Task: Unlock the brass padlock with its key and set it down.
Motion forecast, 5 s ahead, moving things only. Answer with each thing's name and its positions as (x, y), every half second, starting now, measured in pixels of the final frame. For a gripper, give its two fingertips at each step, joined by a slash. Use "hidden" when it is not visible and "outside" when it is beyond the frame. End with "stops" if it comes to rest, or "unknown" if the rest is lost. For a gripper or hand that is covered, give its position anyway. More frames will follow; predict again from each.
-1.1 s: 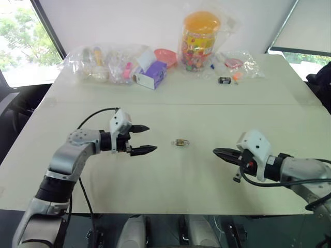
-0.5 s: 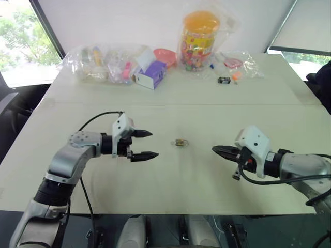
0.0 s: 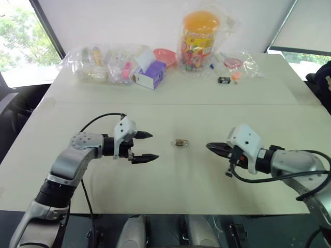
brass padlock: (182, 143) (182, 143) (182, 143) (179, 142) (182, 144) (184, 130) stops
small metal key: (174, 143) (174, 143) (174, 143) (171, 143) (174, 144) (175, 130) (174, 128) stops
left gripper: (153, 136)/(159, 156) (156, 135)/(163, 156) (154, 134)/(160, 154) (149, 132)/(156, 151) (154, 128)/(162, 146) (167, 120)/(173, 135) (171, 125)/(174, 131) (173, 126)/(175, 131) (175, 127)/(177, 128) (178, 126)/(180, 127) (177, 125)/(181, 130)
right gripper: (207, 145)/(206, 146) (193, 133)/(187, 156) (184, 132)/(179, 150) (179, 131)/(175, 150) (177, 139)/(176, 146) (178, 125)/(178, 132) (177, 122)/(177, 131) (175, 122)/(176, 131) (177, 122)/(177, 130) stops

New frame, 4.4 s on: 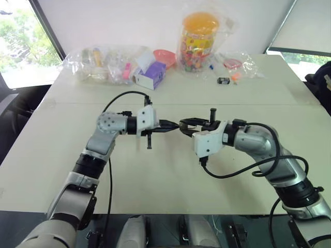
brass padlock: (186, 126) (184, 127) (182, 128) (181, 129) (182, 129) (180, 131) (179, 133) (179, 132) (182, 132) (195, 135) (190, 134)
left gripper: (178, 126)/(179, 127) (177, 125)/(180, 129) (175, 125)/(181, 132) (177, 126)/(182, 132) (180, 129)/(184, 131) (177, 131)/(179, 133) (174, 132)/(177, 135) (175, 131)/(177, 135) (179, 131)/(182, 134) (193, 134)/(195, 136) (187, 132)/(190, 134)
right gripper: (179, 121)/(180, 129) (177, 122)/(179, 131) (175, 124)/(178, 134) (174, 125)/(176, 135) (175, 125)/(177, 134) (181, 124)/(181, 129) (184, 125)/(183, 127) (184, 129)/(183, 131) (191, 138)/(190, 140) (205, 148)/(204, 150) (203, 147)/(202, 148)

